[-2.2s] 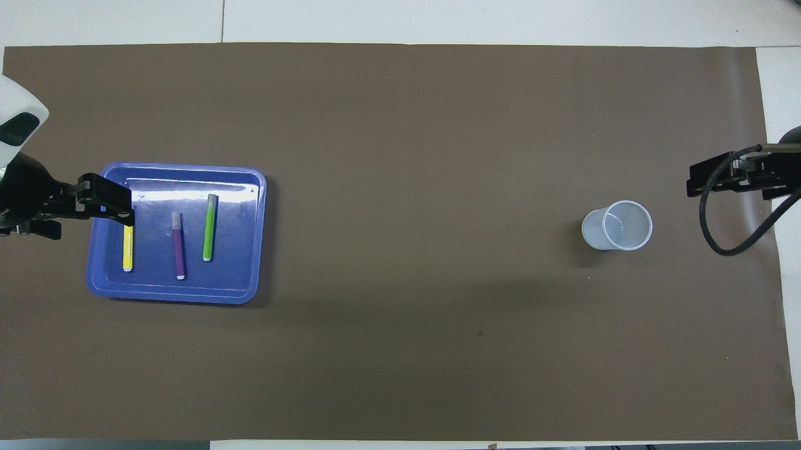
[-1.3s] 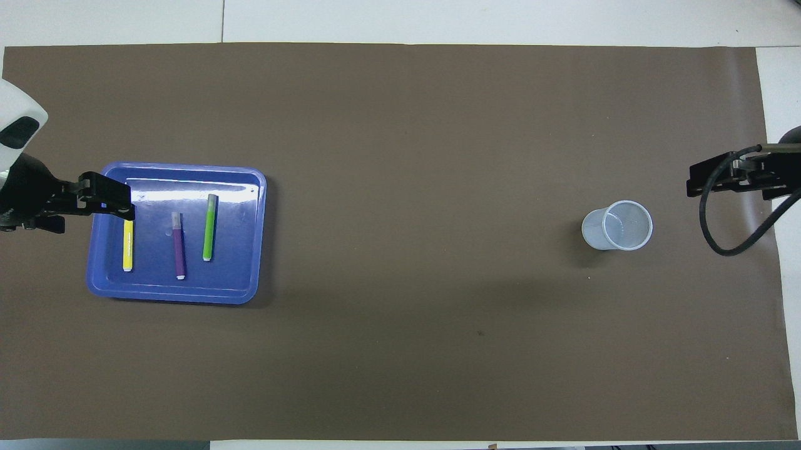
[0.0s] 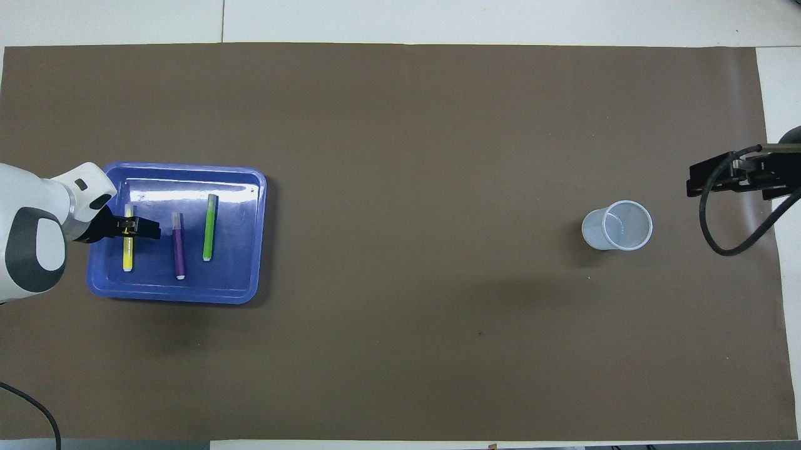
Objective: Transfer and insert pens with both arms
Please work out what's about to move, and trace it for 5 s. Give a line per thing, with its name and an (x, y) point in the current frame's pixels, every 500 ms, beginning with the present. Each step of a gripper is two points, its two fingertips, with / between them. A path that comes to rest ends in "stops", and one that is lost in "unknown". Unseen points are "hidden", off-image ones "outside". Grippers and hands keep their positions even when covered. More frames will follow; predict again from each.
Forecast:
yellow pen: (128, 238) (128, 238) (128, 238) (133, 238) (130, 234) (159, 220) (237, 221) (335, 241) (378, 253) (386, 253) (384, 248)
robot's left gripper: (154, 231)/(111, 230) (155, 231)/(115, 230) (151, 233)/(117, 233) (138, 233)/(130, 233) (137, 232)/(129, 233) (146, 213)/(137, 215) (230, 204)/(223, 213) (327, 230)/(323, 241) (377, 247)/(377, 259) (383, 248)/(383, 260) (380, 241)/(381, 253)
robot's right gripper: (764, 191)/(693, 188) (764, 191)/(693, 188) (764, 191)/(693, 188) (764, 191)/(693, 188) (764, 191)/(692, 188) (764, 191)/(692, 188) (764, 191)/(692, 188) (759, 200)/(688, 198) (672, 206)/(612, 205) (551, 209)/(492, 203) (470, 227)/(409, 216)

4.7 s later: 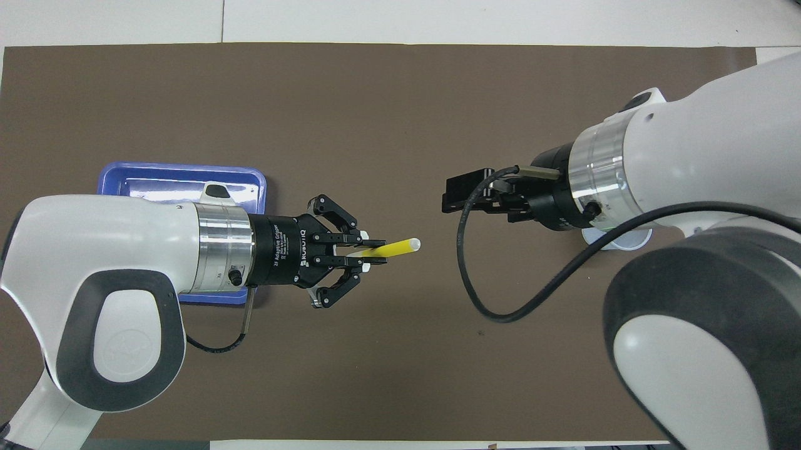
yellow pen: (386, 251) (382, 246) (381, 244) (379, 241) (377, 240) (376, 241) (409, 240) (501, 232) (587, 219) (640, 218) (642, 223)
robot's left gripper: (381, 245)/(382, 257) (379, 238)/(380, 249) (377, 237)/(379, 248) (374, 234)/(376, 245) (371, 233)/(373, 245) (371, 234)/(373, 246) (370, 228)/(376, 252) (345, 209)/(362, 272) (306, 206)/(304, 266) (240, 219)/(214, 263) (180, 229)/(138, 246)
robot's right gripper: (508, 214)/(448, 205) (451, 236)/(389, 226) (442, 234)/(382, 224) (426, 236)/(383, 230) (409, 227)/(383, 223) (397, 228)/(386, 226) (418, 228)/(407, 225) (530, 212)/(519, 211) (603, 203)/(592, 205) (668, 199)/(657, 202) (663, 210)/(654, 213)

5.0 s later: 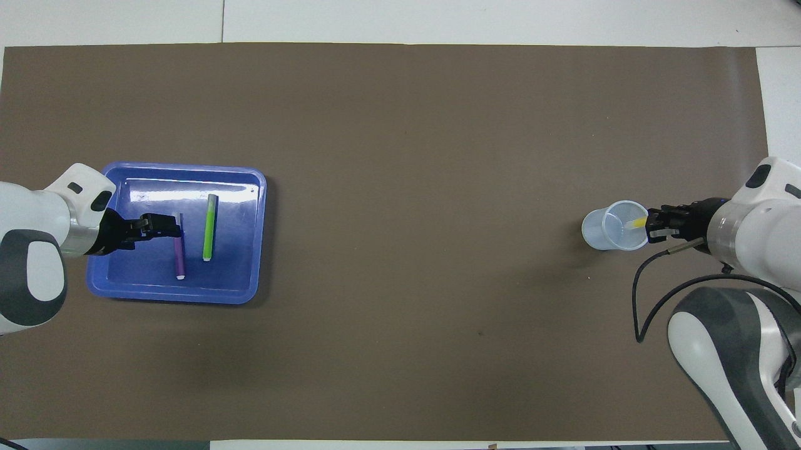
yellow pen: (641, 224) (627, 226) (628, 229) (628, 231) (617, 235) (609, 228) (612, 224) (612, 224) (612, 224) (612, 224) hidden
purple pen: (178, 245) (178, 245) (178, 245) (175, 245) (173, 246) (163, 239) (170, 234) (227, 214) (252, 208) (310, 243) (327, 238)
robot's left gripper: (177, 229)/(135, 244) (185, 230)/(150, 234) (183, 234)/(156, 236) (182, 240)/(164, 241) (177, 240)/(169, 241) (164, 232)/(156, 232) (167, 221)/(158, 224) (222, 207)/(217, 216) (259, 199)/(256, 211) (308, 236)/(306, 248) (328, 230)/(329, 242)
robot's right gripper: (661, 211)/(652, 214) (645, 216)/(636, 218) (645, 218)/(636, 220) (647, 221)/(638, 223) (663, 216)/(628, 223) (703, 208)/(648, 219) (747, 208)/(684, 213) (738, 183)/(668, 183) (611, 196)/(551, 183) (487, 206)/(430, 176) (424, 232)/(361, 210)

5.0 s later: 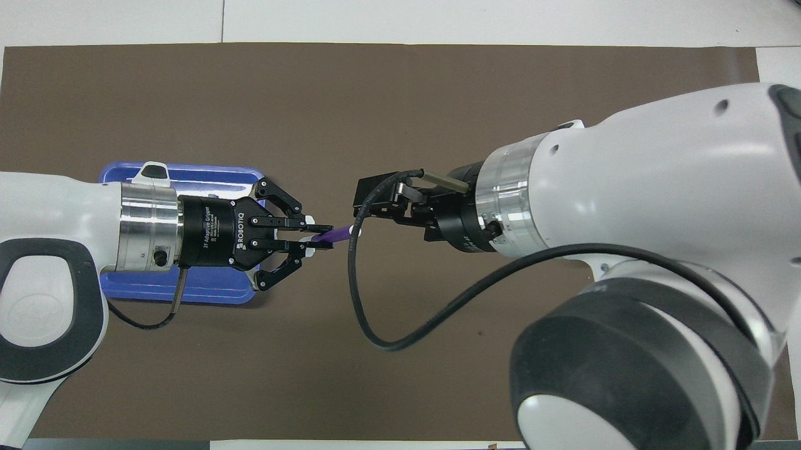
purple pen: (327, 238) (334, 239) (335, 239) (338, 237) (355, 228) (402, 219) (457, 216) hidden (656, 219) (645, 226) (633, 231)
robot's left gripper: (328, 231)/(329, 243) (346, 228)/(347, 240) (345, 227)/(346, 239) (345, 225)/(346, 237) (346, 226)/(348, 238) (334, 205)/(340, 256) (293, 198)/(287, 260) (212, 222)/(181, 259) (201, 226)/(155, 235) (227, 221)/(184, 222) (224, 220)/(193, 220)
robot's right gripper: (426, 231)/(363, 210) (393, 242)/(330, 227) (394, 239)/(336, 226) (376, 233)/(355, 229) (369, 232)/(356, 229) (410, 209)/(398, 207) (526, 212)/(515, 213) (641, 209)/(629, 212) (677, 213)/(666, 217) (664, 222)/(653, 225) (648, 225)/(638, 228)

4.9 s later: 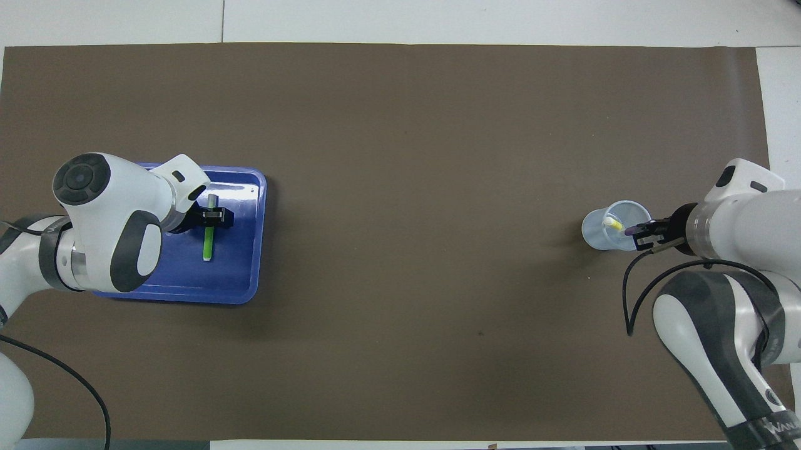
green pen: (210, 228) (205, 228) (197, 227) (187, 223) (210, 215) (283, 218) (360, 240) (383, 246) (384, 247) (382, 245) (391, 240)
robot's left gripper: (227, 221)/(191, 221) (212, 220)/(205, 220) (204, 219)/(196, 219) (184, 214)/(175, 215) (202, 199)/(194, 205) (274, 206)/(270, 217) (351, 229)/(350, 241) (382, 241)/(384, 254) (379, 238)/(380, 251) stops
robot's right gripper: (651, 225)/(641, 229) (636, 223)/(626, 227) (660, 213)/(614, 226) (695, 199)/(641, 214) (758, 189)/(690, 196) (752, 186)/(682, 190) (629, 201)/(568, 203) (479, 215)/(420, 210) (453, 235)/(396, 230) (423, 246)/(392, 245) (411, 234)/(400, 234)

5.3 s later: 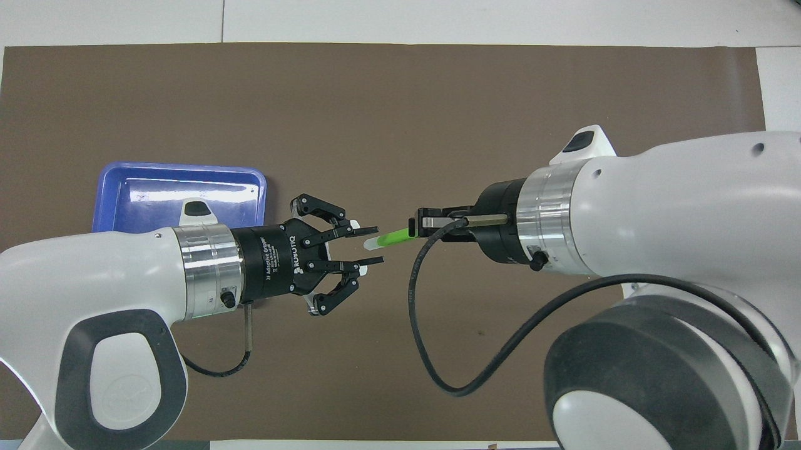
green pen: (398, 236) (490, 219) (595, 206) (635, 205) (638, 206) (635, 209) (632, 213) stops
robot's left gripper: (375, 234)/(378, 250) (353, 207)/(367, 275) (296, 203)/(292, 266) (230, 214)/(196, 261) (164, 214)/(101, 237) (105, 230)/(29, 229) (131, 218)/(63, 218) (132, 220)/(66, 220) (124, 210)/(57, 211) (114, 213)/(46, 216) (111, 213)/(42, 216)
robot's right gripper: (421, 230)/(411, 229) (505, 211)/(494, 213) (616, 199)/(606, 204) (654, 193)/(644, 198) (656, 197)/(647, 202) (653, 199)/(644, 204) (649, 205)/(640, 209) (648, 210)/(640, 214) (653, 207)/(633, 215) (674, 194)/(628, 212) (711, 187)/(655, 198)

